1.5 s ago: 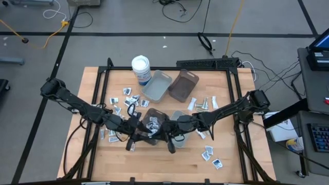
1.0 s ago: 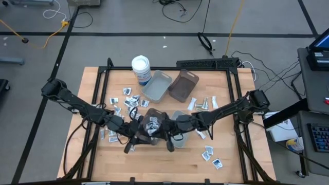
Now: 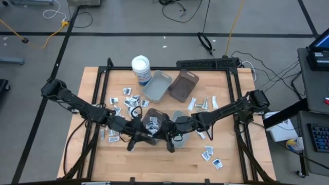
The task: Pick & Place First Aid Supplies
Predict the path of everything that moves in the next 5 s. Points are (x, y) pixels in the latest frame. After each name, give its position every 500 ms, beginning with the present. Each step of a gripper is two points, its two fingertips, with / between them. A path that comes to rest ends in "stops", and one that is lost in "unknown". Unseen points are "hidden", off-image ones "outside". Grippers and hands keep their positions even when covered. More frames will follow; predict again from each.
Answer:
robot's left gripper: (153, 134)/(152, 140) (154, 133)/(152, 139) (153, 136)/(153, 137) (153, 134)/(153, 134) (150, 127)/(150, 127) (147, 124)/(147, 124) (151, 127)/(152, 127) (151, 125)/(152, 129) (150, 123)/(149, 128) stops
robot's right gripper: (151, 136)/(151, 136) (151, 136)/(151, 136) (151, 135)/(151, 135) (151, 136)/(151, 133) (155, 131)/(154, 123) (155, 131)/(155, 124) (156, 135)/(155, 128) (160, 138)/(160, 131) (175, 142)/(176, 135) (200, 151)/(203, 146) (215, 161)/(220, 158)

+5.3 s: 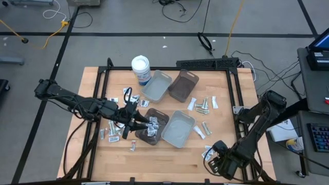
small white and blue packet: hidden hidden hidden hidden (186, 138) (172, 126) (163, 128) (161, 129) (161, 129) (160, 128) (156, 127)
robot's left gripper: (150, 122)/(149, 127) (150, 122)/(149, 127) (150, 122)/(149, 127) (150, 122)/(149, 127) (150, 122)/(149, 127) (152, 119)/(151, 125) (161, 121)/(160, 127) (162, 123)/(161, 129) (161, 127)/(161, 128) (161, 127)/(161, 127) (156, 125)/(156, 125)
robot's right gripper: (217, 164)/(222, 161) (215, 168)/(219, 165) (218, 167)/(218, 167) (204, 155)/(204, 155) (186, 139)/(186, 139) (170, 125)/(170, 125) (162, 130)/(162, 130) (161, 129)/(161, 129) (161, 129)/(161, 129) (162, 131)/(161, 128) (169, 132)/(168, 126)

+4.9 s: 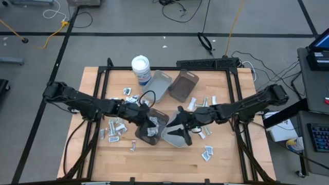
small white and blue packet: (209, 150) (209, 150) (209, 150) (209, 150) (209, 150) (209, 150) (209, 150) hidden hidden hidden (195, 128)
robot's left gripper: (156, 126)/(156, 126) (153, 121)/(153, 121) (153, 125)/(153, 125) (152, 122)/(157, 126) (160, 124)/(160, 131) (156, 123)/(154, 131) (157, 120)/(155, 128) (156, 122)/(154, 130) (155, 126)/(152, 133) (155, 126)/(152, 134) (156, 123)/(154, 131)
robot's right gripper: (168, 133)/(167, 126) (171, 131)/(169, 124) (172, 134)/(170, 128) (174, 137)/(172, 131) (177, 134)/(178, 124) (190, 140)/(197, 135) (207, 149)/(215, 148) (207, 147)/(216, 147) (203, 148)/(210, 148) (205, 145)/(205, 145) (196, 130)/(196, 129)

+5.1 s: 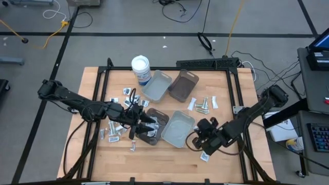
small white and blue packet: (195, 128) (178, 130) (168, 125) (161, 122) (162, 122) (158, 128) (153, 133) (151, 135) stops
robot's left gripper: (156, 122)/(154, 129) (156, 119)/(155, 126) (158, 120)/(157, 127) (166, 120)/(167, 128) (166, 126)/(166, 126) (159, 129)/(159, 129) (152, 128)/(153, 128) (152, 125)/(156, 128) (152, 128)/(155, 131) (152, 129)/(154, 132) (152, 130)/(154, 133)
robot's right gripper: (194, 128)/(194, 128) (177, 131)/(177, 131) (165, 123)/(165, 123) (160, 122)/(160, 122) (160, 122)/(160, 121) (163, 123)/(163, 117) (167, 120)/(166, 113) (167, 121)/(167, 115) (177, 131)/(179, 125) (192, 146)/(197, 141) (201, 154)/(208, 150)

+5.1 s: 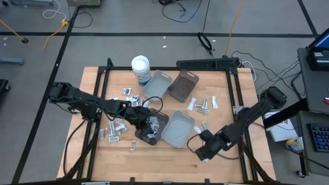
small white and blue packet: (205, 157) hidden hidden hidden (187, 130) (178, 127) (168, 123) (167, 123) (164, 124) (160, 126) (156, 128)
robot's left gripper: (152, 130)/(154, 133) (152, 130)/(154, 133) (151, 131)/(153, 135) (151, 131)/(153, 135) (153, 131)/(155, 135) (163, 130)/(162, 135) (168, 123)/(167, 128) (167, 126)/(167, 126) (165, 127)/(165, 127) (159, 129)/(159, 129) (150, 129)/(150, 129)
robot's right gripper: (202, 156)/(209, 151) (200, 160)/(206, 155) (205, 156)/(205, 155) (194, 134)/(195, 133) (180, 132)/(180, 132) (167, 123)/(167, 123) (166, 123)/(166, 123) (166, 122)/(166, 122) (167, 123)/(167, 120) (173, 118)/(173, 113) (173, 118)/(174, 113)

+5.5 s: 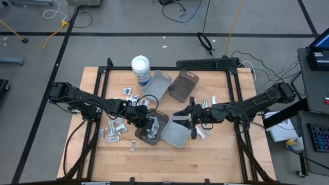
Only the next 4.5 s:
robot's left gripper: (149, 128)/(152, 128) (154, 125)/(158, 127) (164, 124)/(163, 129) (162, 123)/(162, 128) (147, 109)/(150, 112) (123, 104)/(127, 106) (114, 95)/(119, 96) (111, 97)/(116, 98) (111, 102)/(116, 102) (114, 103)/(114, 103)
robot's right gripper: (174, 119)/(174, 114) (174, 120)/(174, 114) (174, 120)/(174, 114) (174, 120)/(174, 115) (174, 120)/(174, 115) (173, 115)/(174, 110) (172, 110)/(173, 105) stops

